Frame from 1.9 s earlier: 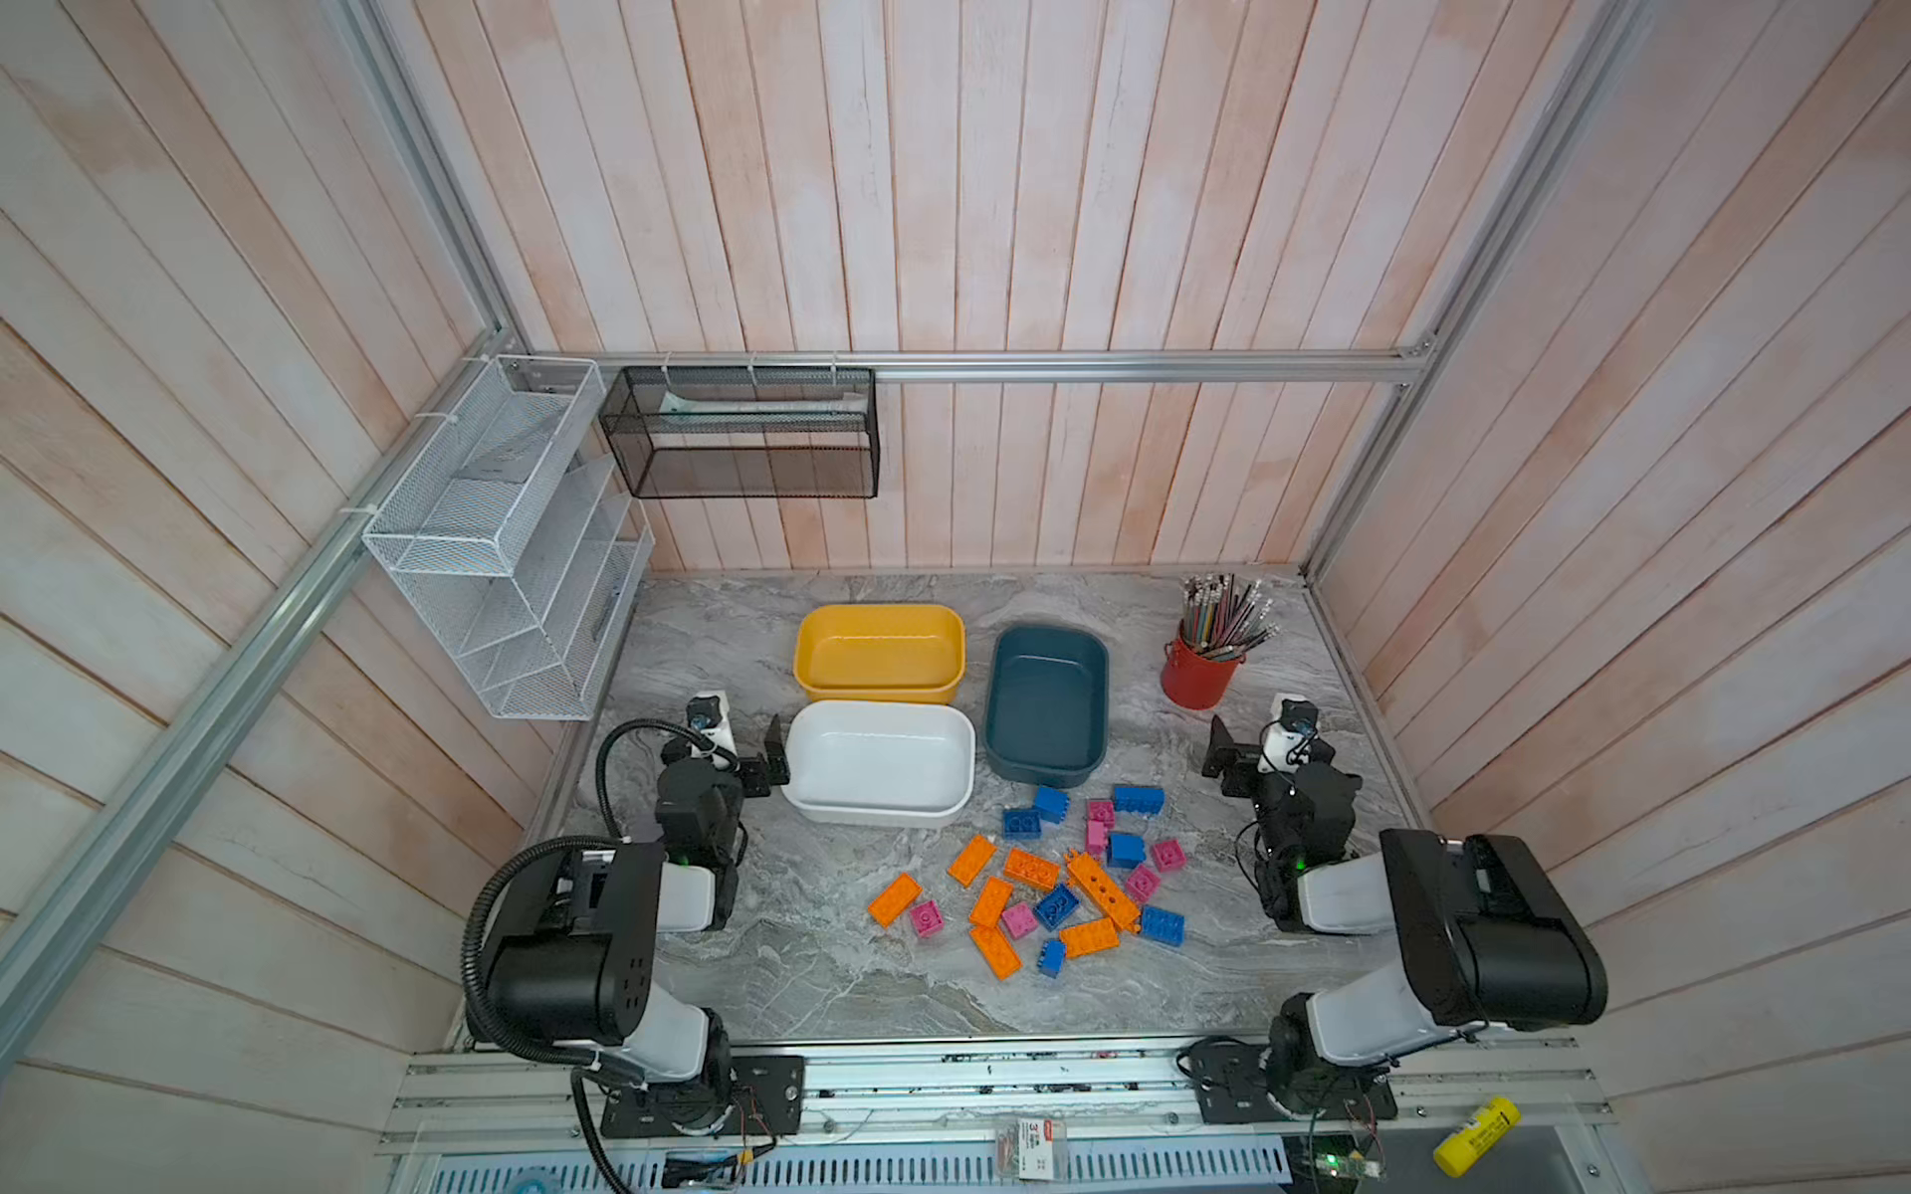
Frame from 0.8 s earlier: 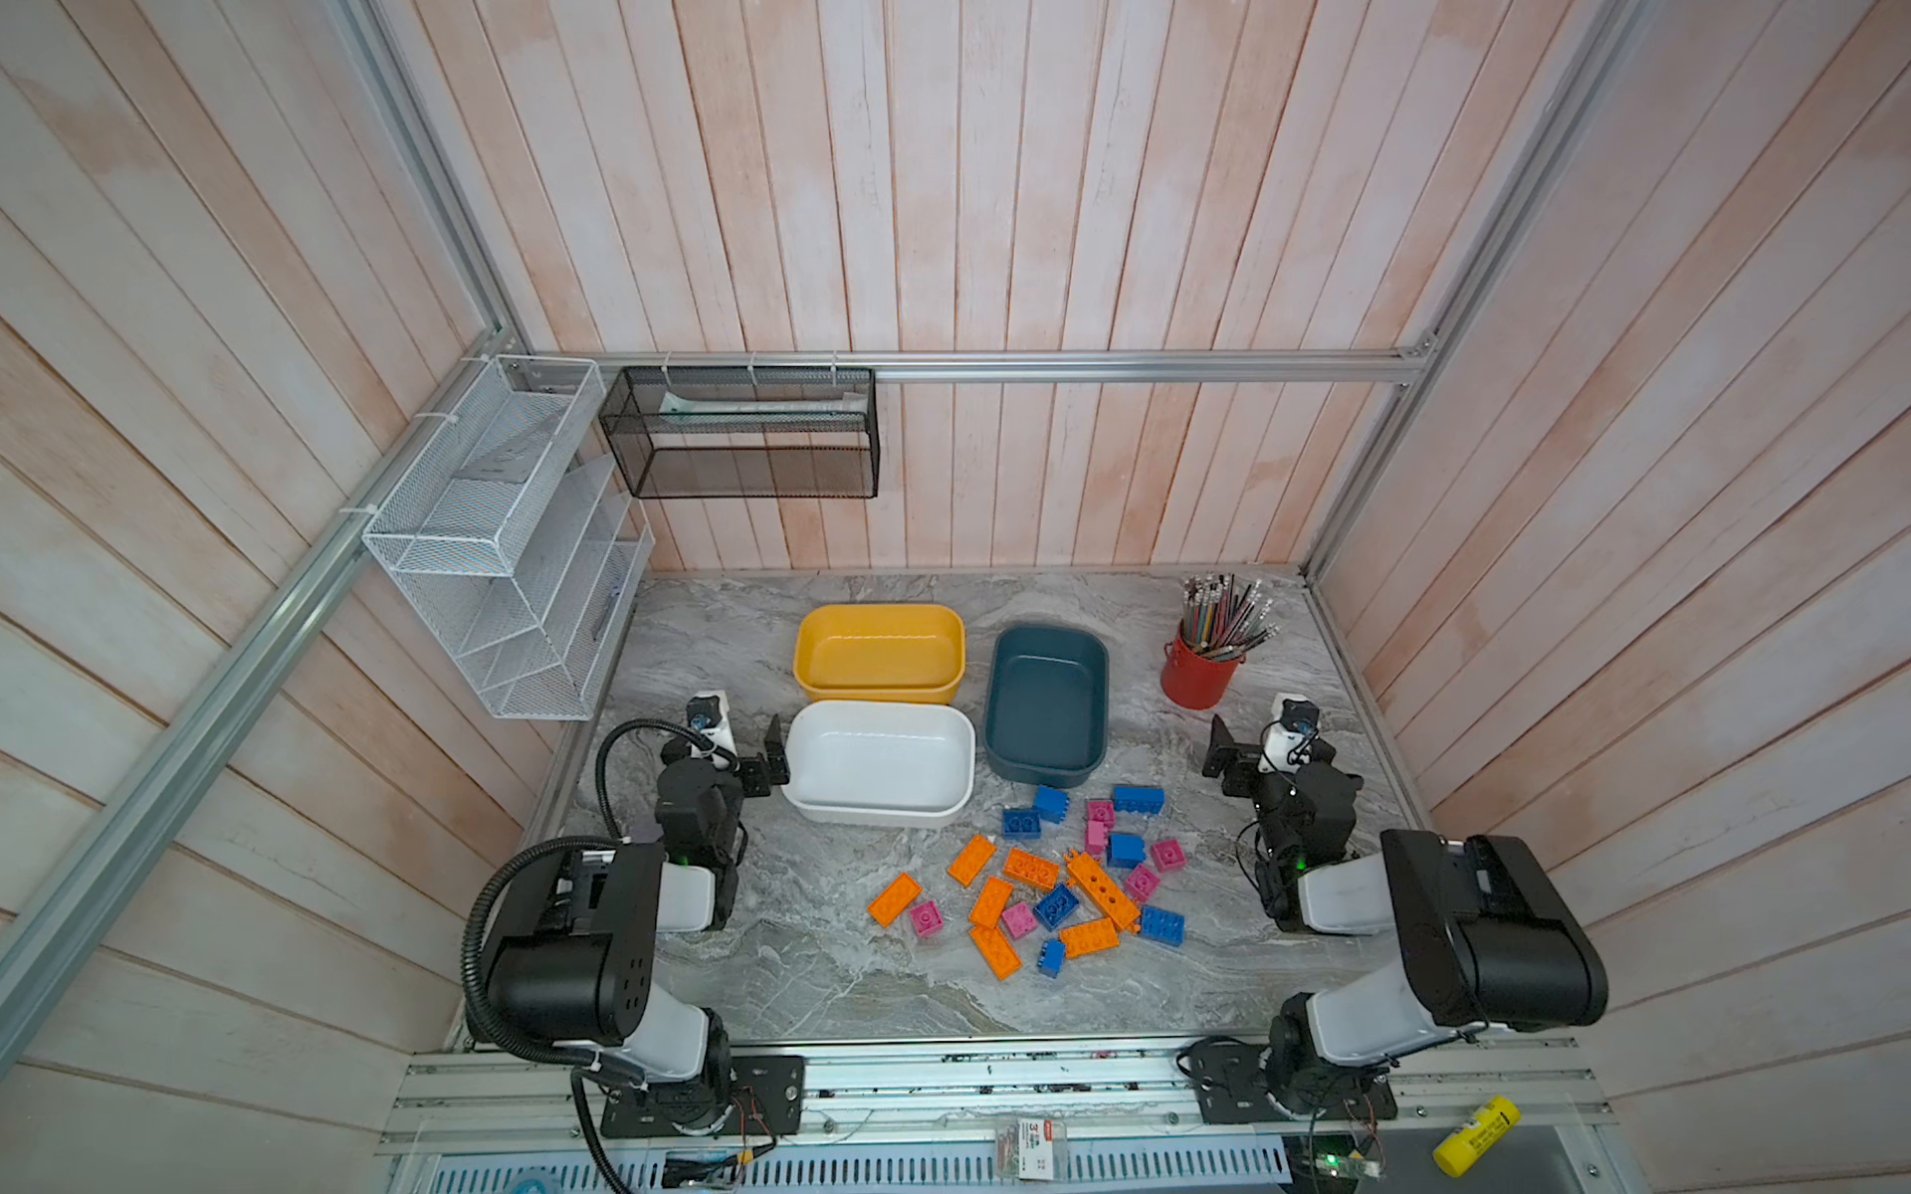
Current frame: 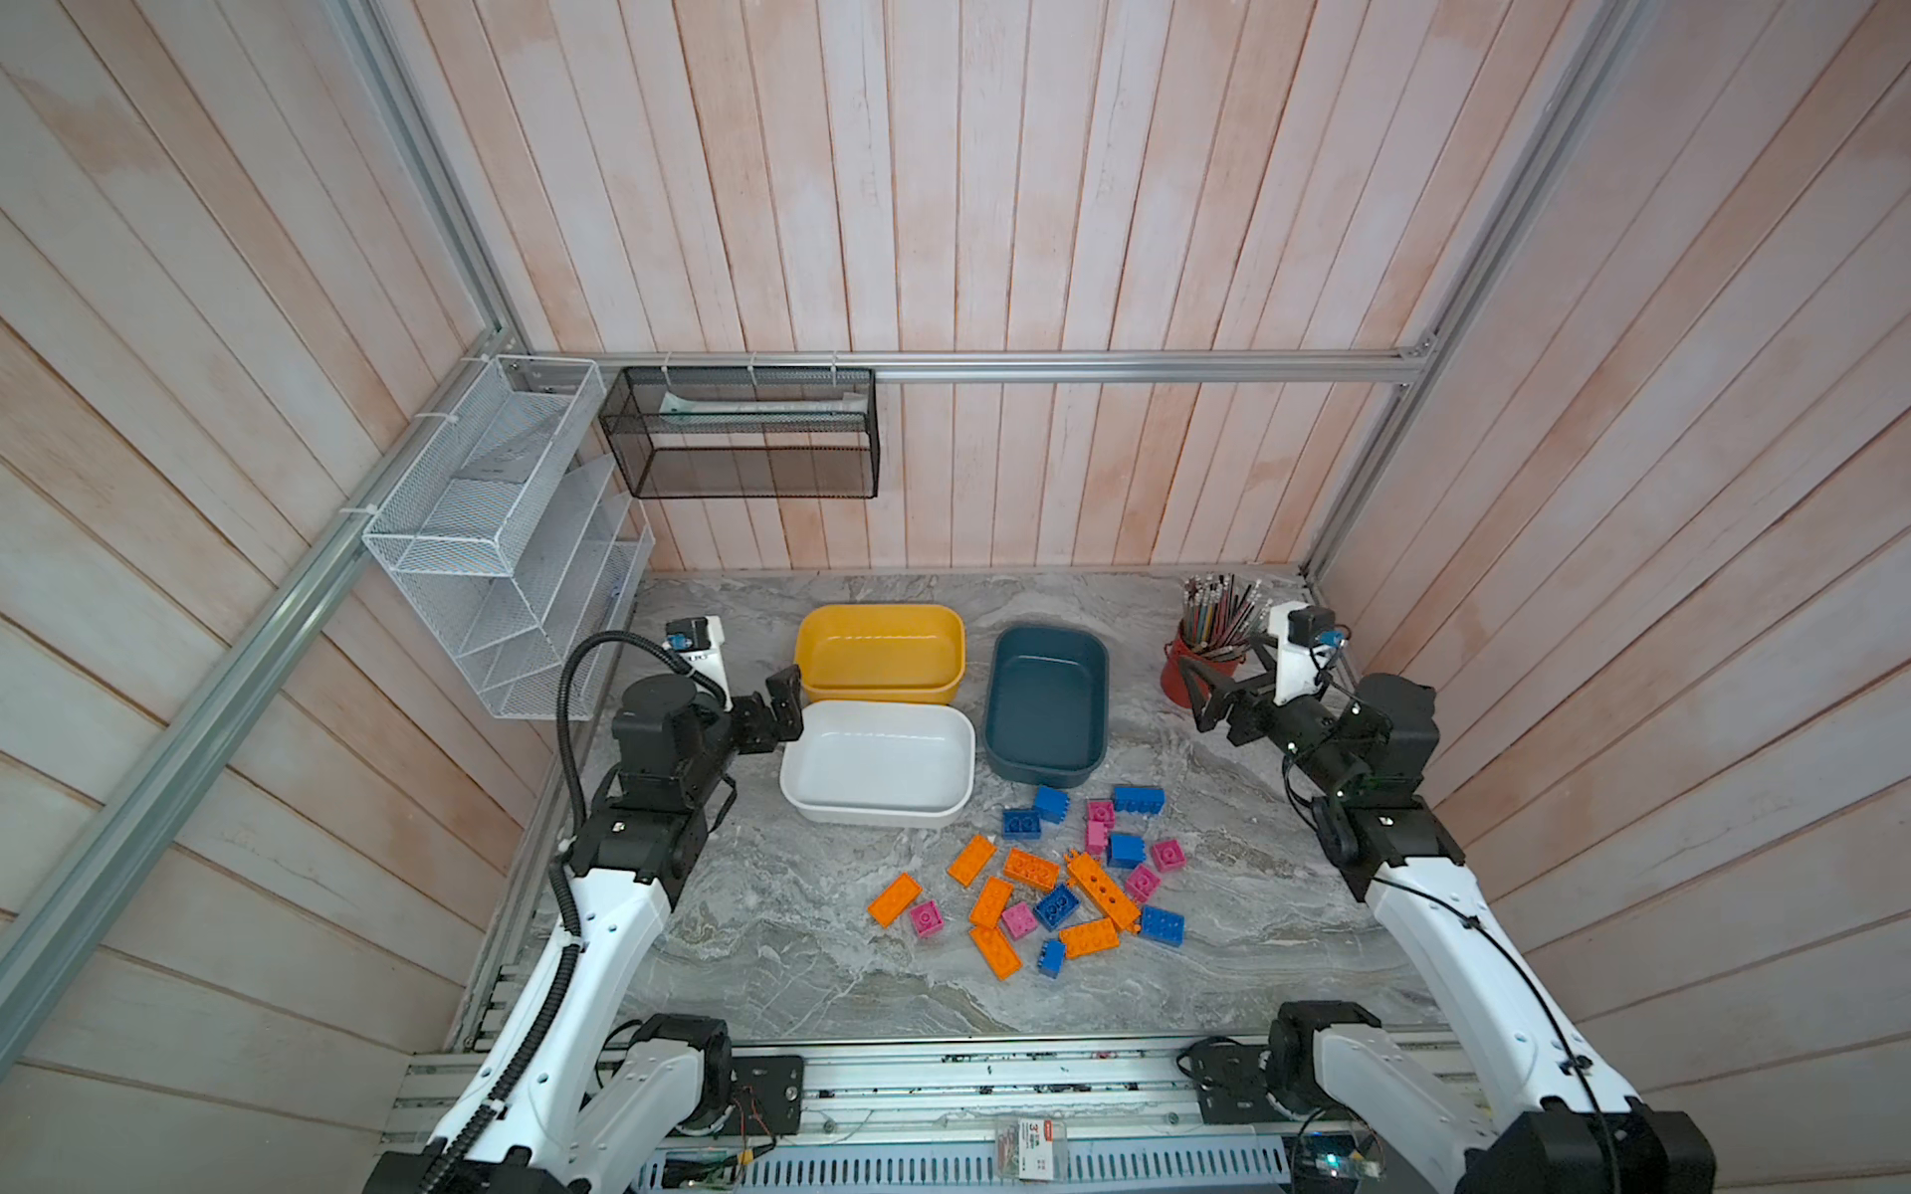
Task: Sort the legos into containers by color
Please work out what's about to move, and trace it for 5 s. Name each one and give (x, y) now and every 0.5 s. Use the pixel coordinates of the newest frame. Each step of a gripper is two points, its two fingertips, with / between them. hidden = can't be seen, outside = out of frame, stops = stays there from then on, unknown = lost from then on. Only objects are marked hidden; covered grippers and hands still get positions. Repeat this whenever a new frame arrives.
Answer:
orange lego brick: (893, 898) (893, 898) hidden hidden hidden hidden hidden hidden hidden hidden (881, 666)
robot's left gripper: (721, 679)/(797, 671) (866, 800)/(935, 828) (861, 882)/(915, 895) (861, 909)/(905, 921) (870, 902)/(908, 914) (883, 898)/(905, 905) (879, 726)/(901, 730) (874, 663)/(893, 667) (868, 668)/(896, 674) (866, 651)/(921, 663) (901, 832)/(963, 846)
robot's right gripper: (1182, 659)/(1249, 638) (1090, 745)/(1135, 704) (1087, 766)/(1131, 724) (1086, 774)/(1130, 734) (1085, 774)/(1129, 734) (1084, 771)/(1129, 731) (1085, 754)/(1127, 714) (1086, 747)/(1128, 709) stops

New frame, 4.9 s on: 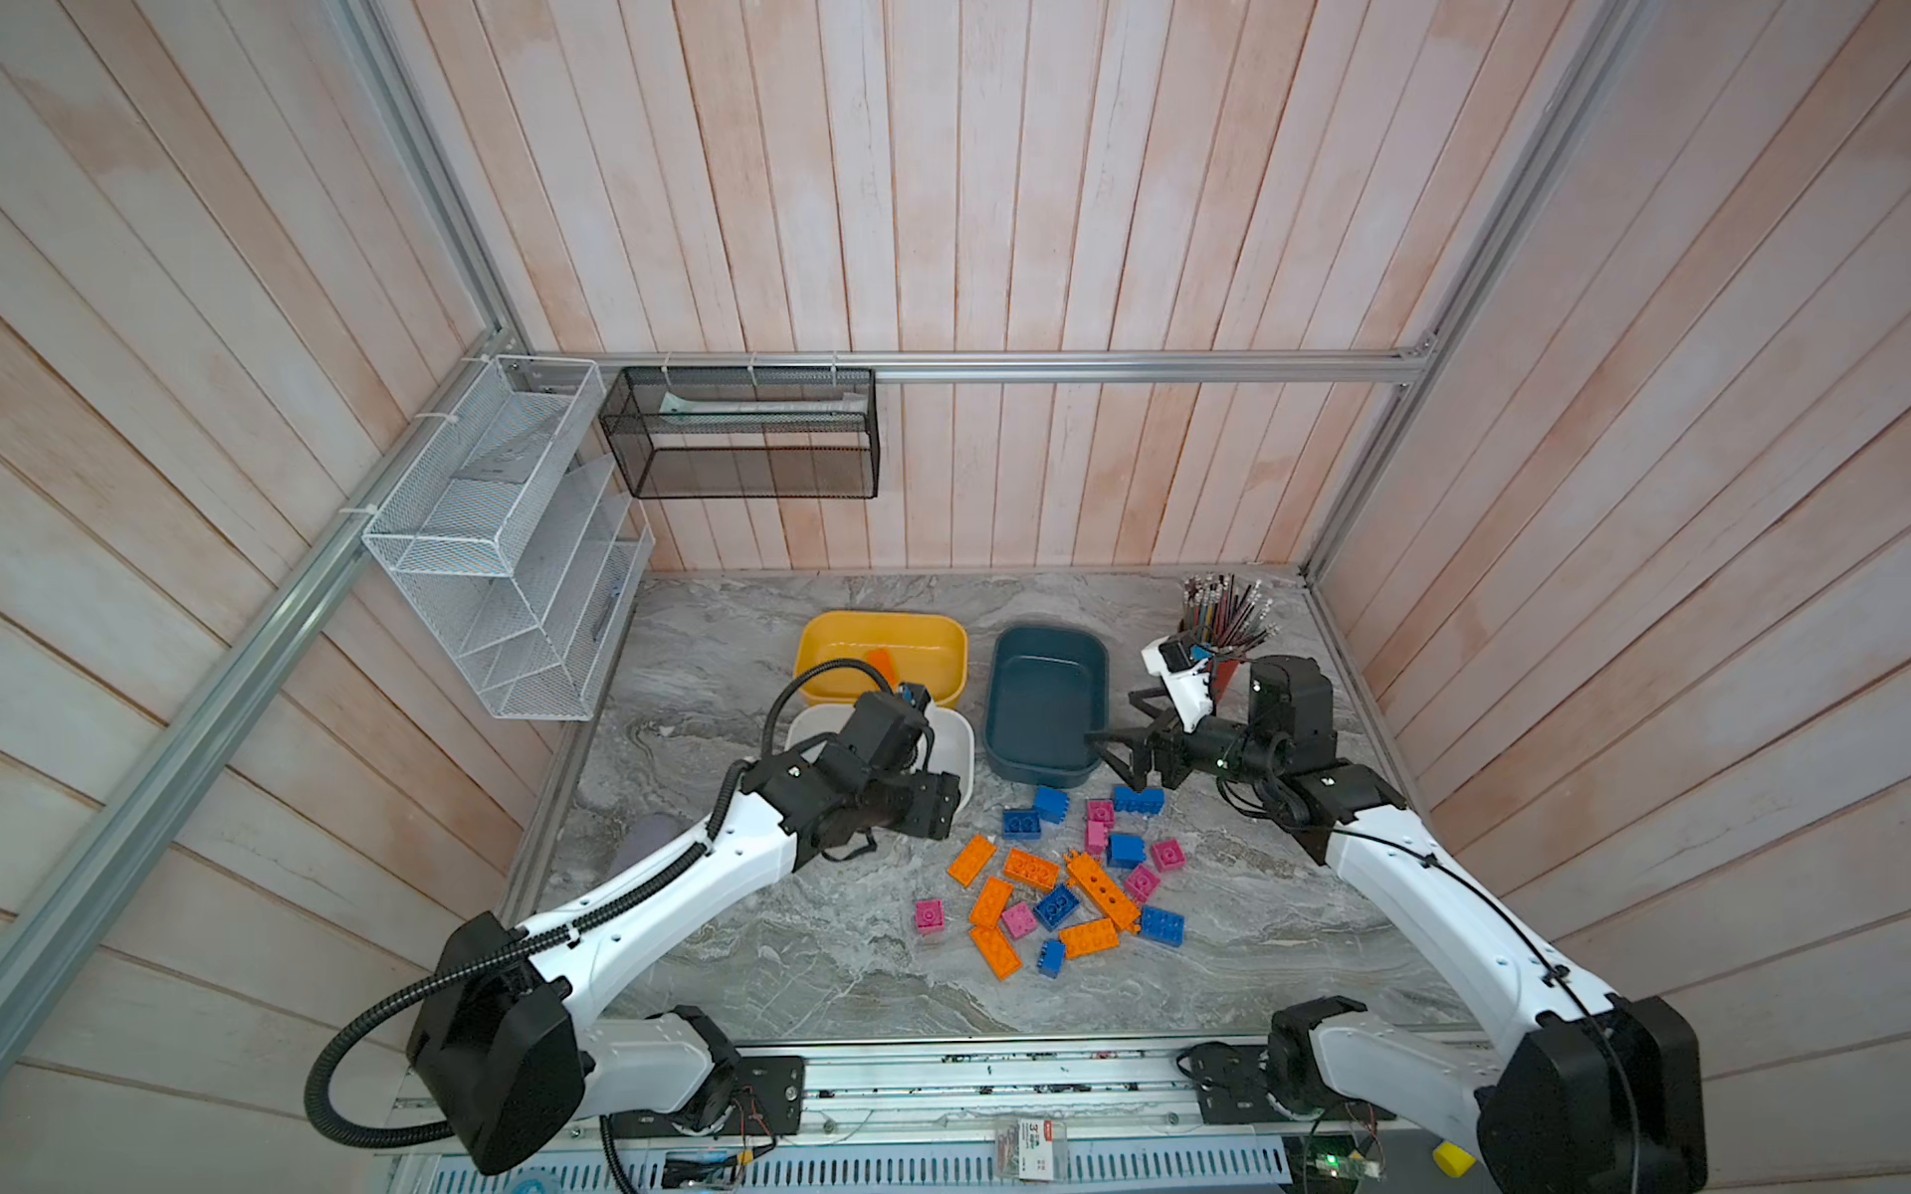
pink lego brick: (929, 913) hidden hidden hidden hidden (884, 752) stops
robot's left gripper: (896, 785)/(958, 800) (900, 915)/(955, 923) (910, 912)/(935, 915) (878, 750)/(903, 751) (876, 754)/(898, 758) (859, 732)/(915, 740) (935, 844)/(987, 867) (948, 871)/(978, 890) (959, 854)/(986, 874) (960, 851)/(980, 863) (990, 753)/(1011, 765)

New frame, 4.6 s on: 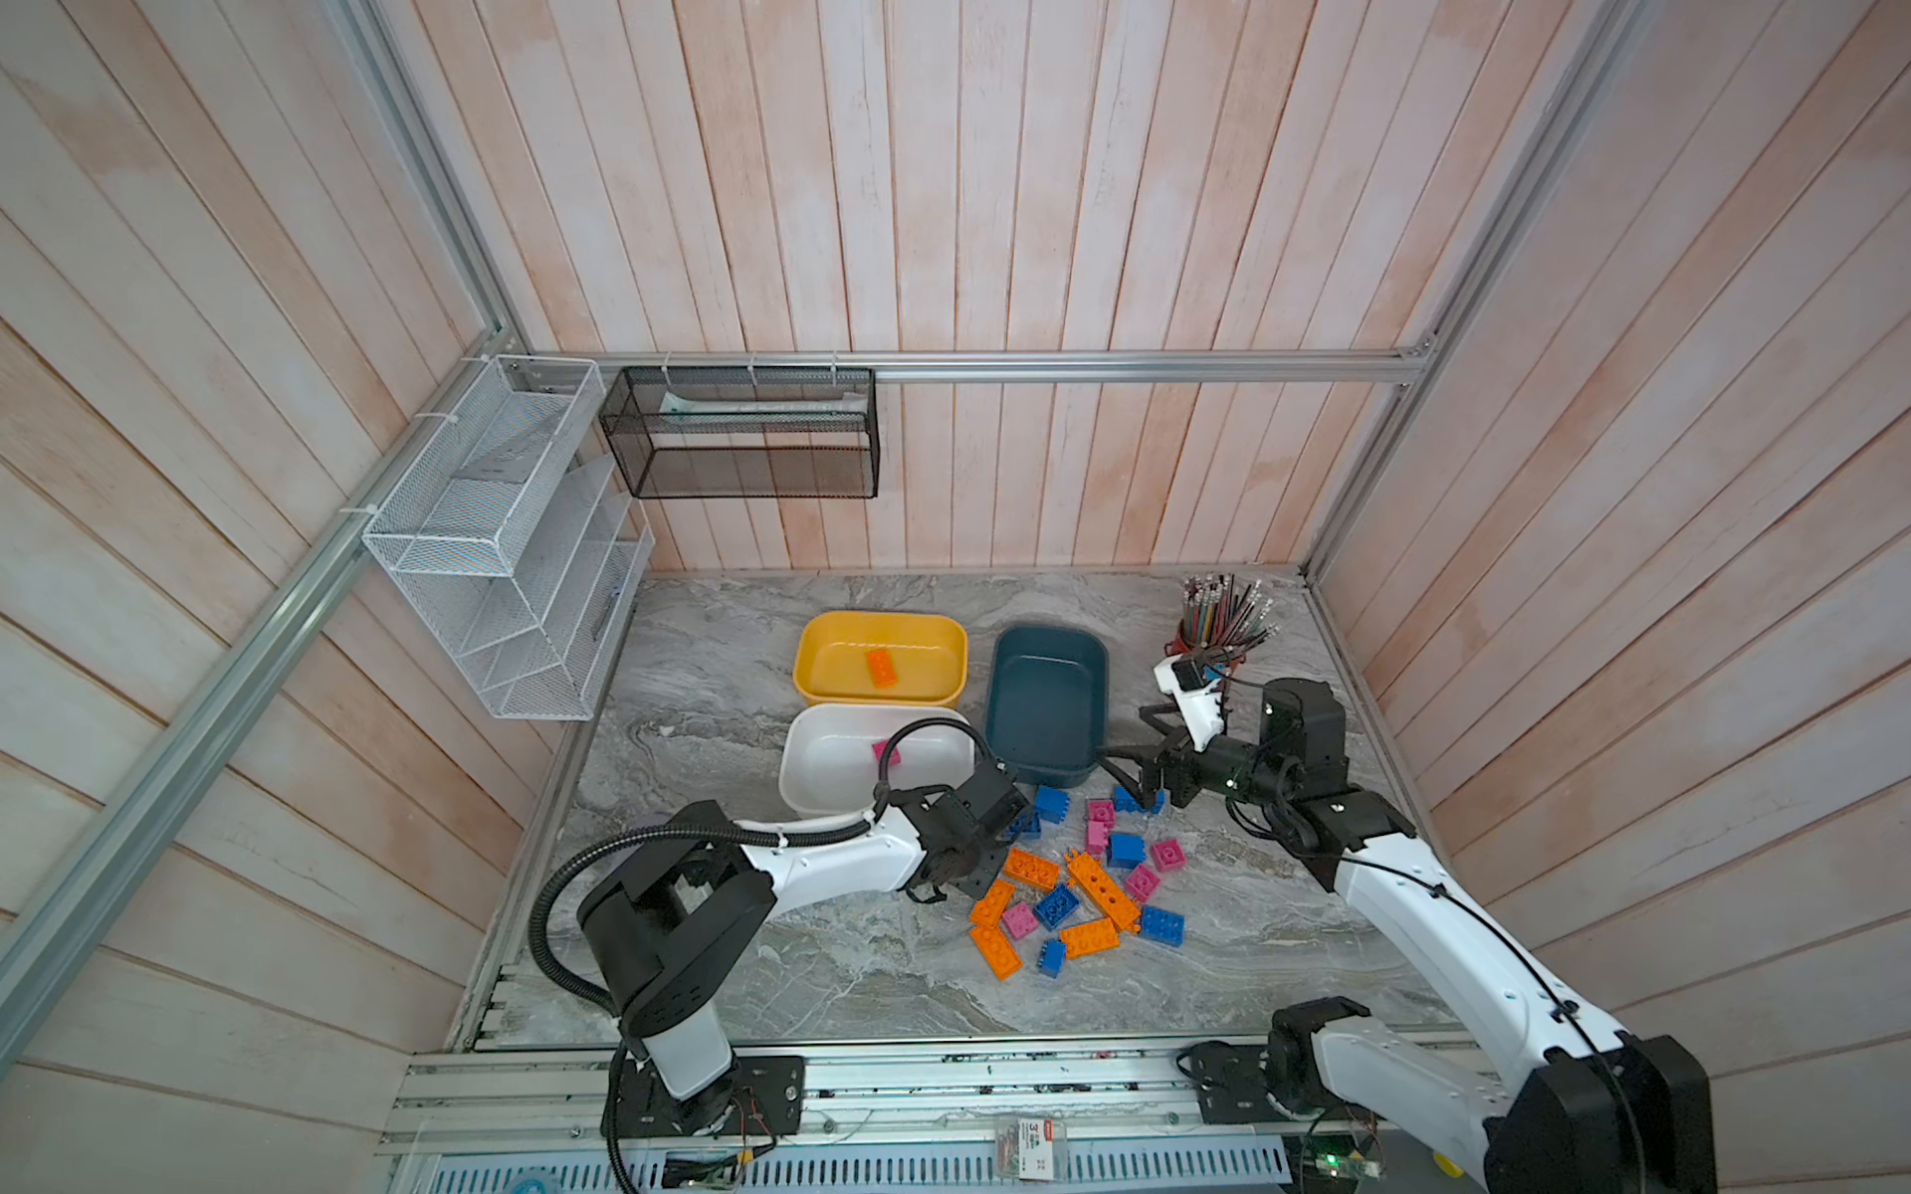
orange lego brick: (991, 901) (991, 901) (991, 901) (991, 901) (991, 901) (991, 901) (991, 901) (991, 901) (991, 901) hidden (973, 866)
robot's left gripper: (961, 847)/(981, 860) (993, 725)/(1014, 736) (1026, 695)/(1045, 705) (997, 667)/(1016, 675) (909, 639)/(929, 643) (892, 661)/(926, 670) (930, 689)/(978, 705) (963, 842)/(1008, 862) (976, 876)/(1017, 897) (973, 885)/(1005, 902) (976, 876)/(998, 887)
robot's right gripper: (1097, 751)/(1139, 715) (1099, 748)/(1143, 712) (1118, 722)/(1164, 691) (1119, 719)/(1164, 691) (1117, 710)/(1161, 683) (1115, 707)/(1158, 682) (1119, 703)/(1162, 675) (1117, 714)/(1159, 685) stops

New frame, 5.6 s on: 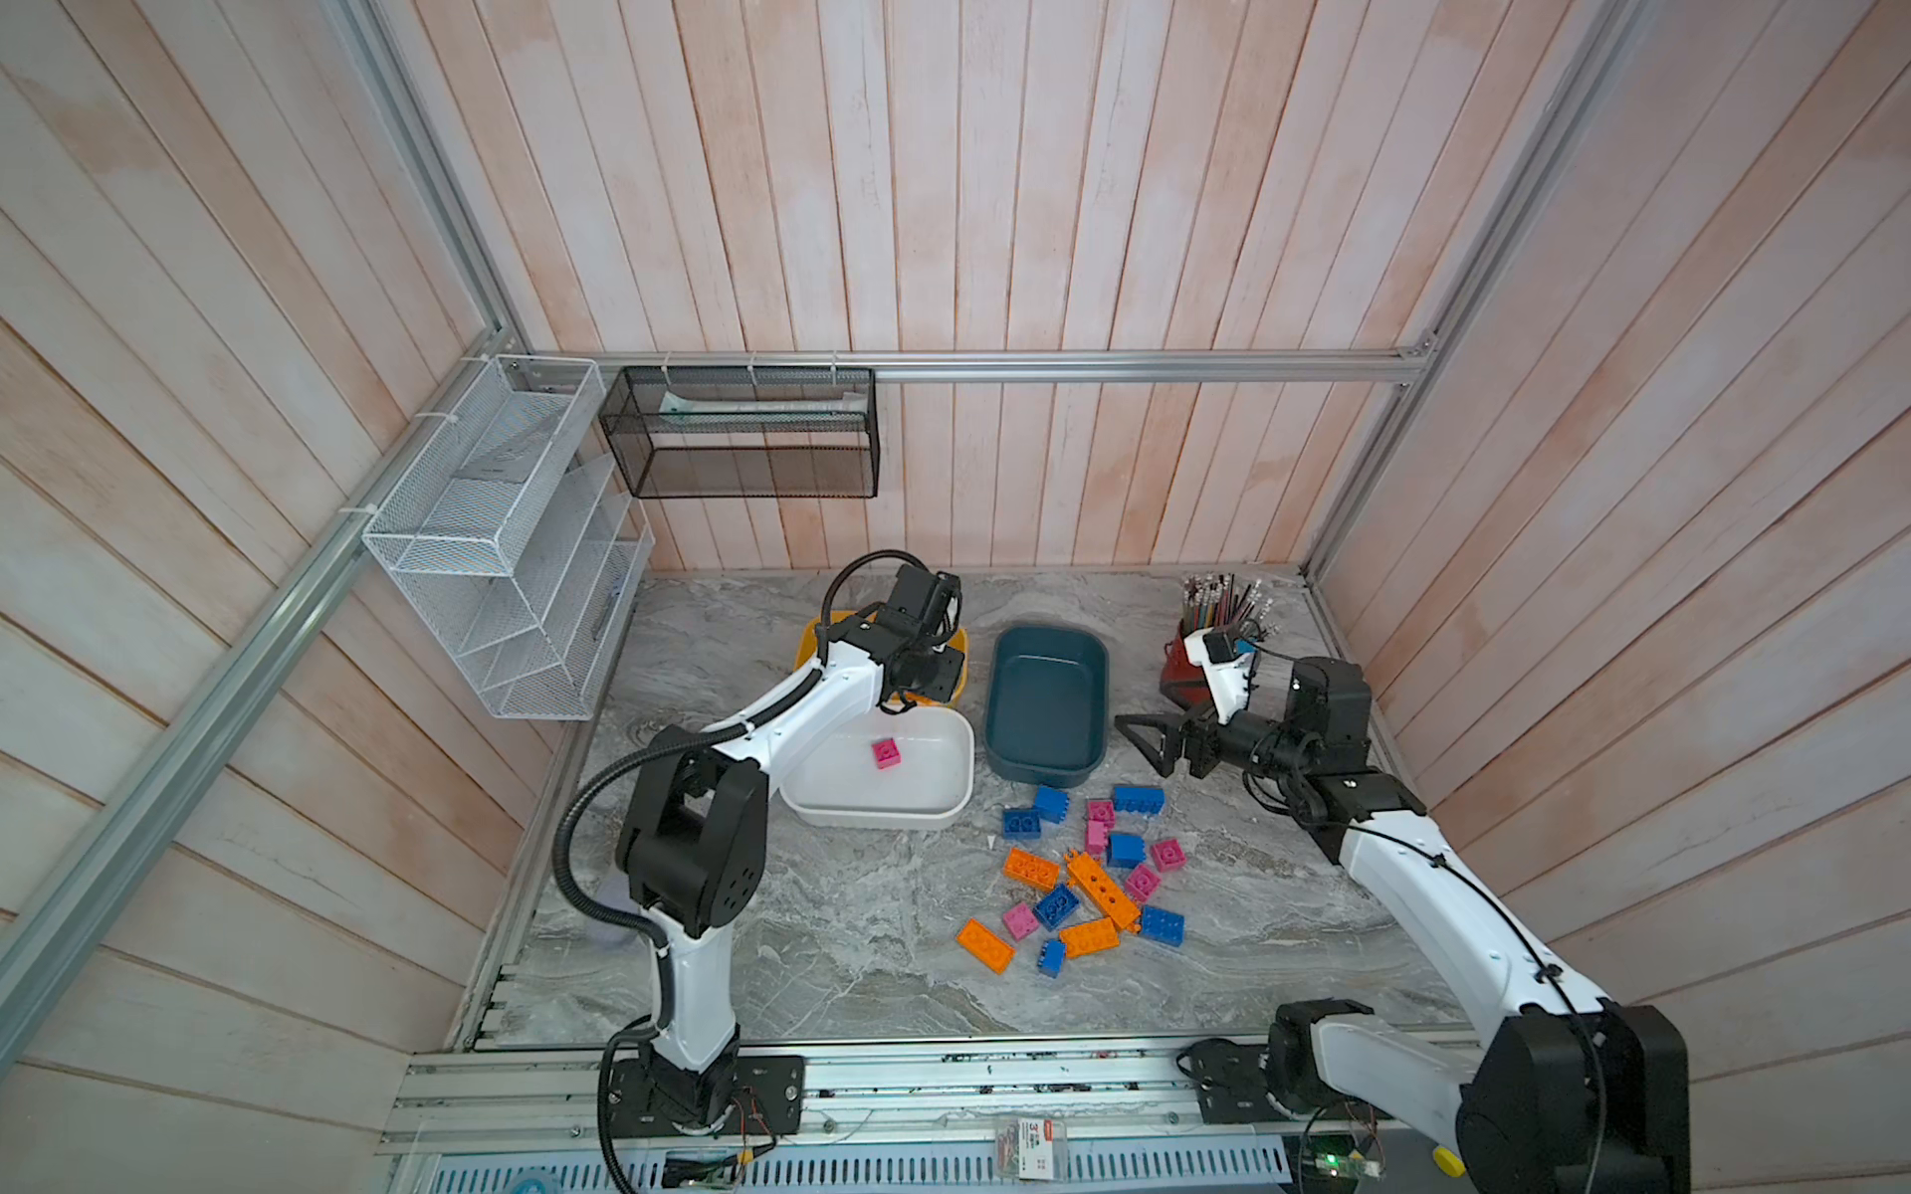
robot's left gripper: (926, 665)/(947, 673) (896, 664)/(923, 673) (919, 665)/(968, 681) (961, 843)/(1014, 862) (945, 906)/(997, 902) (948, 932)/(998, 915) (950, 950)/(996, 931) (960, 949)/(991, 936) (964, 945)/(988, 935) (943, 871)/(969, 864) (892, 682)/(915, 680)
robot's right gripper: (1118, 719)/(1160, 688) (1115, 719)/(1156, 691) (1116, 718)/(1157, 689) (1118, 718)/(1160, 688) (1108, 723)/(1148, 692) (1100, 737)/(1135, 715) (1099, 755)/(1135, 738) (1099, 797)/(1138, 788) (1103, 814)/(1144, 808) (1097, 785)/(1134, 778) (1084, 741)/(1117, 737)

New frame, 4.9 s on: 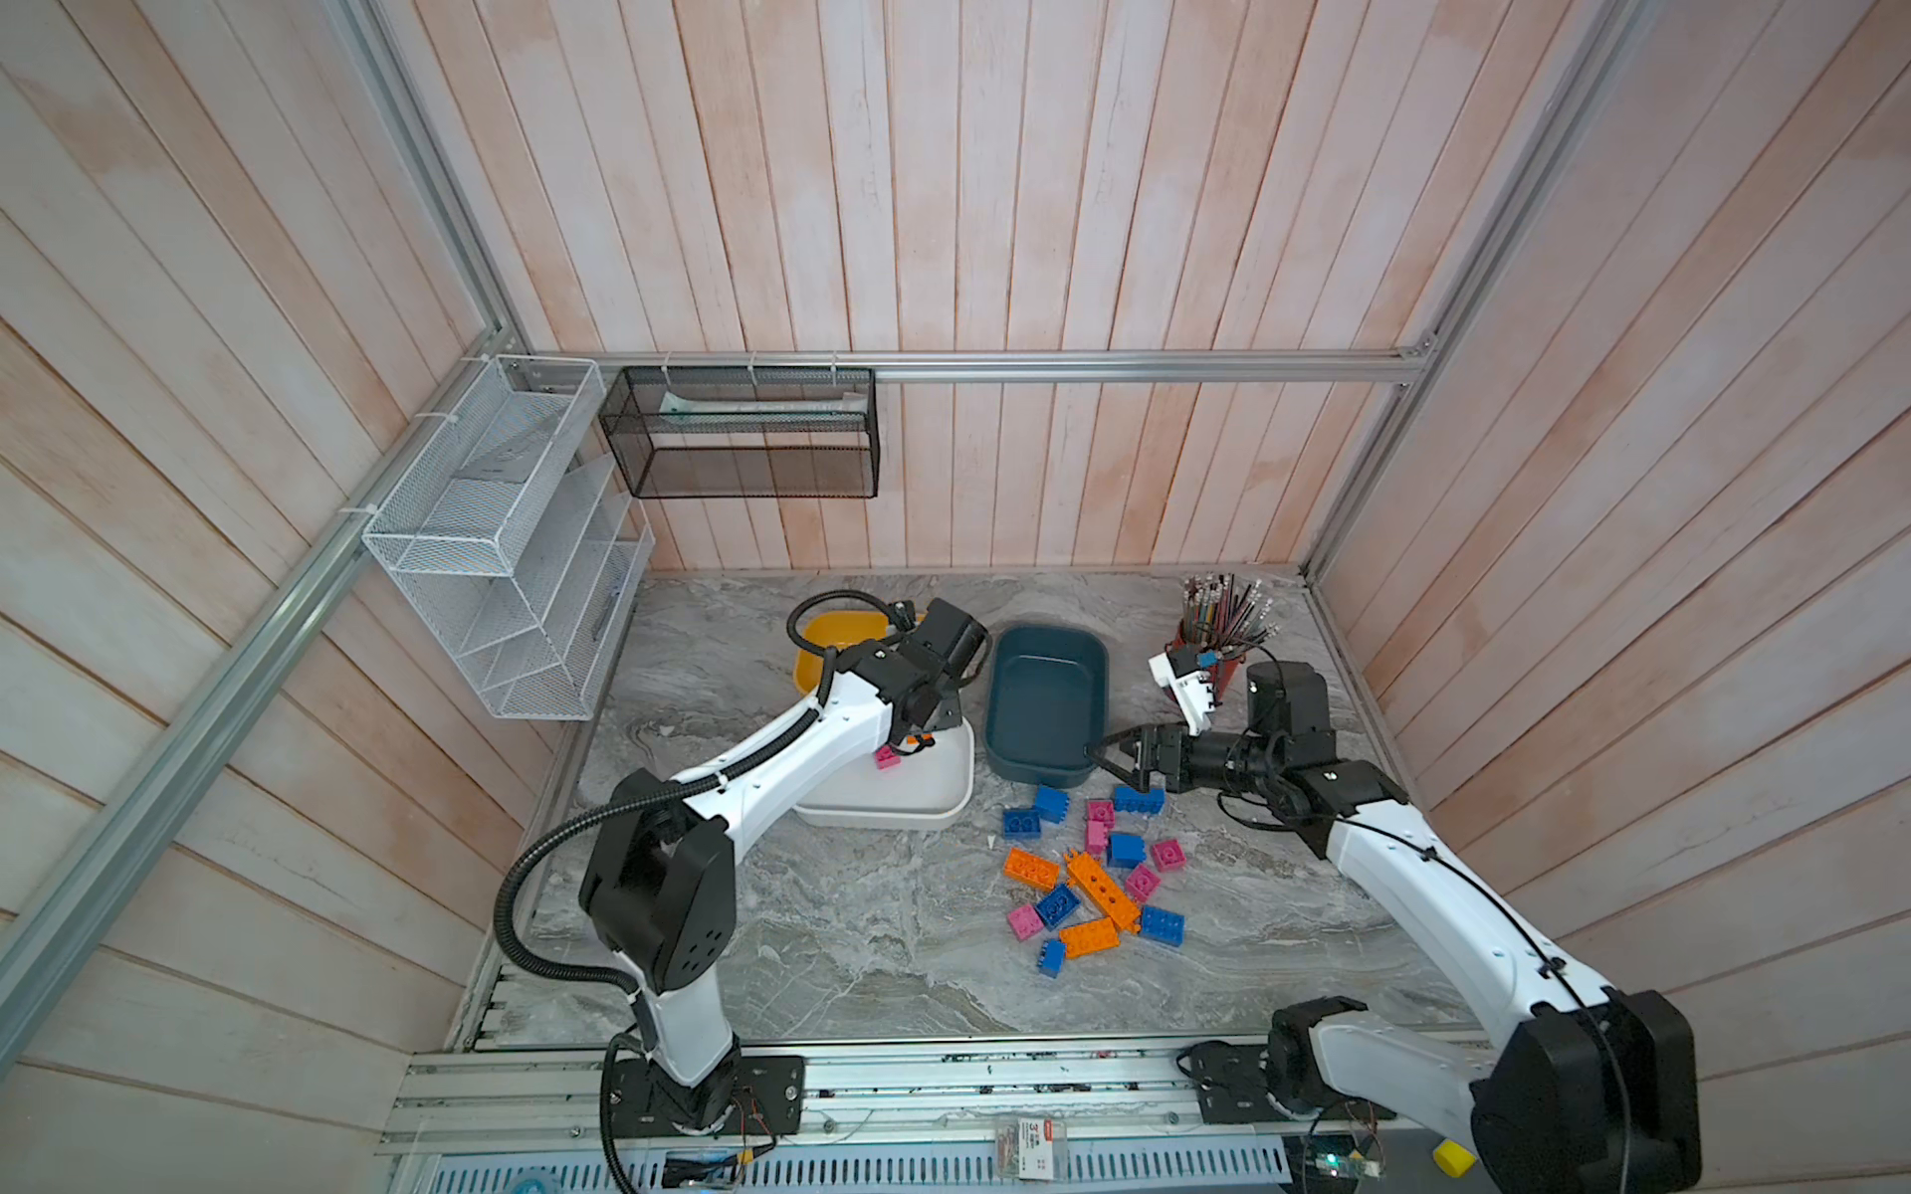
blue lego brick: (1021, 821) (1021, 821) (1021, 821) (1021, 821) (1021, 821) hidden hidden hidden hidden hidden (1033, 716)
robot's left gripper: (902, 707)/(926, 704) (880, 639)/(901, 639) (868, 624)/(919, 628) (951, 741)/(1010, 764) (1001, 801)/(1040, 851) (1022, 770)/(1040, 821) (1026, 786)/(1036, 833) (1024, 799)/(1031, 836) (1024, 811)/(1027, 831) (1043, 742)/(1048, 762) (1032, 685)/(1043, 703)
robot's right gripper: (1086, 749)/(1119, 745) (1082, 727)/(1114, 723) (1088, 725)/(1122, 720) (1102, 739)/(1137, 727) (1099, 782)/(1139, 752) (1110, 792)/(1156, 756) (1112, 795)/(1159, 758) (1112, 795)/(1159, 759) (1111, 795)/(1158, 760) (1120, 777)/(1169, 745) (1122, 760)/(1173, 731)

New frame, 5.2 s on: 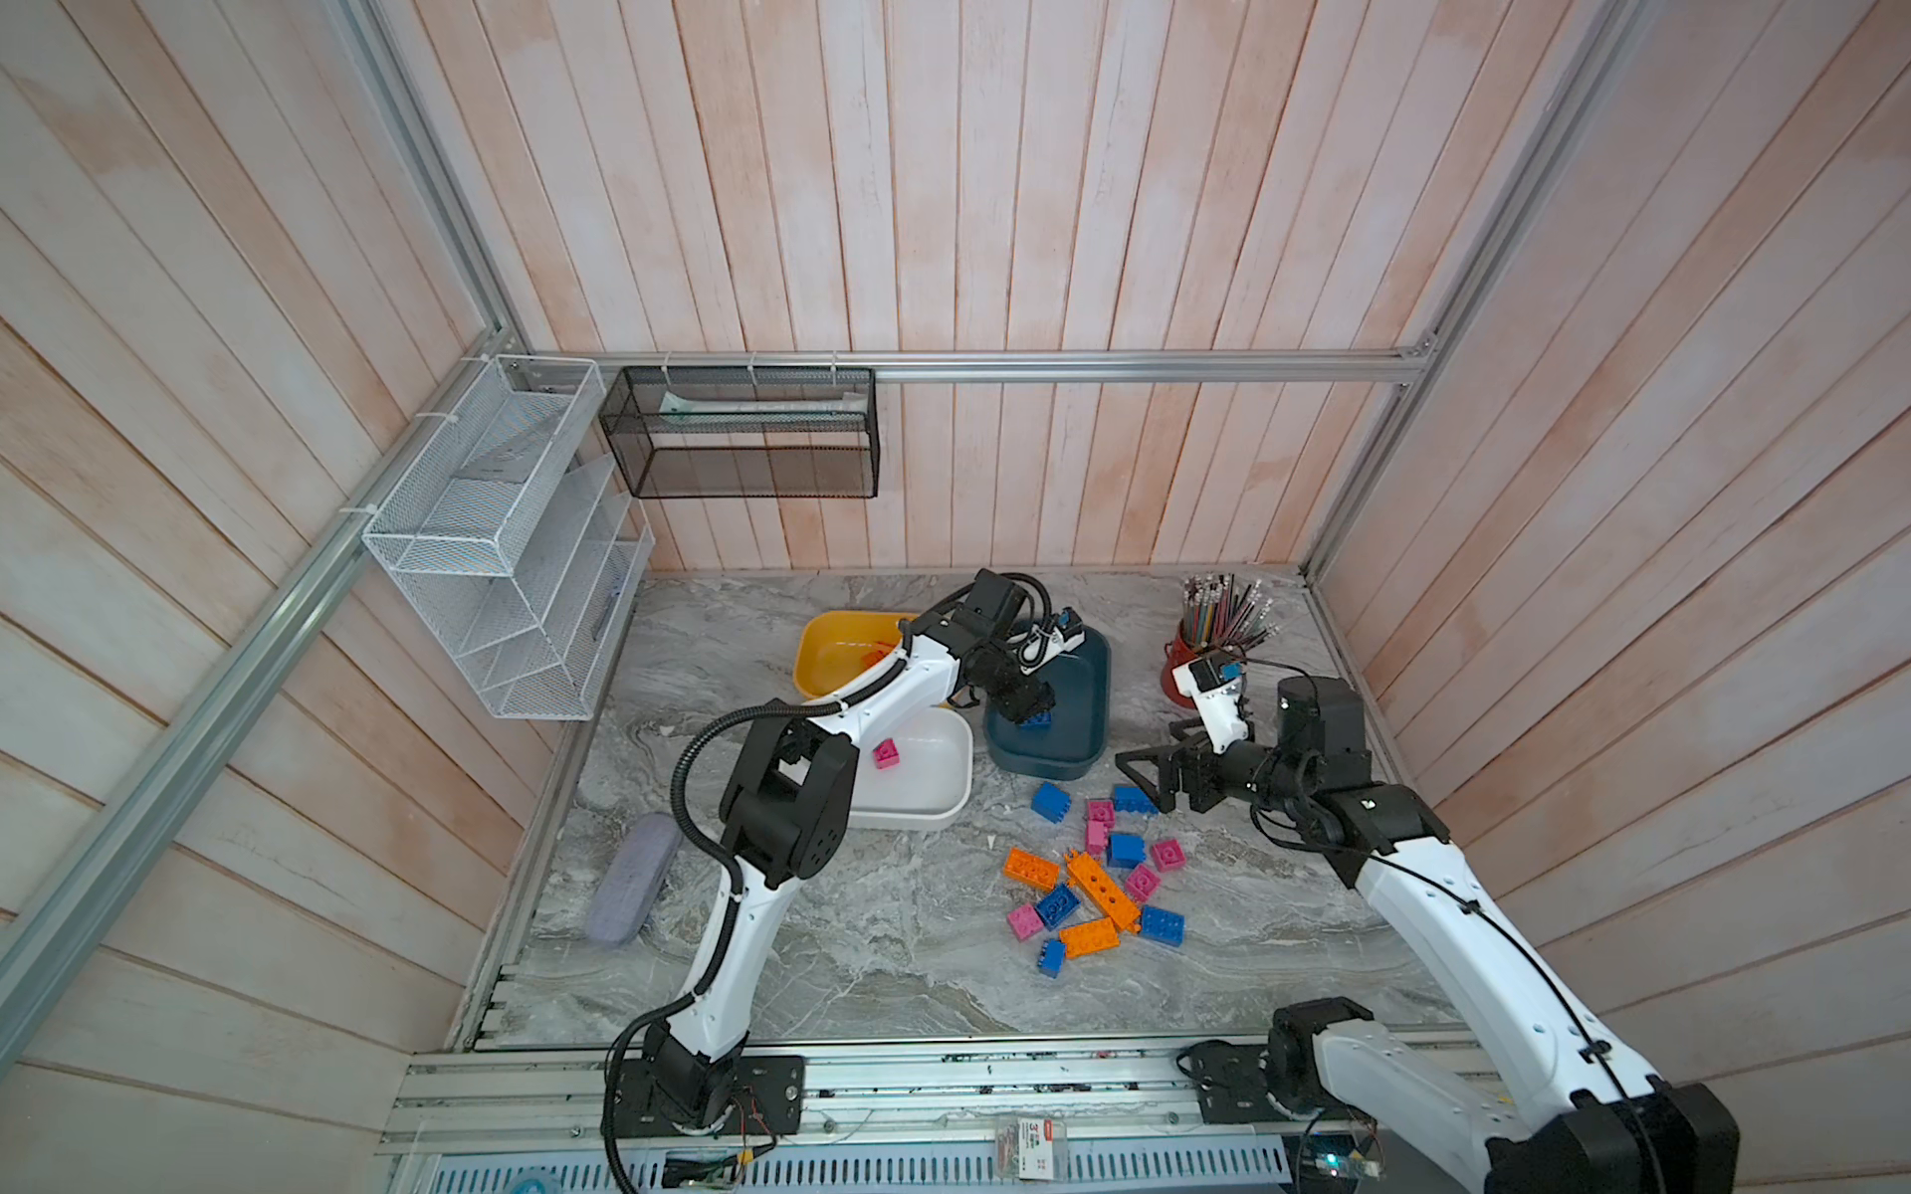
blue lego brick: (1051, 803) (1051, 803) (1051, 803) (1051, 803) (1051, 803) (1051, 803) hidden hidden (1039, 684) stops
robot's left gripper: (1029, 671)/(1052, 705) (994, 636)/(1043, 687) (909, 728)/(962, 753) (900, 738)/(952, 760) (896, 748)/(948, 769) (894, 751)/(946, 772) (895, 728)/(946, 749) (886, 714)/(938, 732) (871, 712)/(923, 727) (851, 724)/(904, 739) (848, 734)/(900, 748)
robot's right gripper: (1119, 758)/(1169, 730) (1096, 776)/(1143, 743) (1060, 826)/(1100, 789) (1046, 835)/(1076, 803) (1038, 815)/(1060, 792) (1036, 799)/(1050, 784) (1051, 673)/(1068, 662) (1030, 676)/(1048, 665) (1023, 709)/(1057, 674) (1018, 878)/(1032, 821) (1025, 886)/(1034, 846)

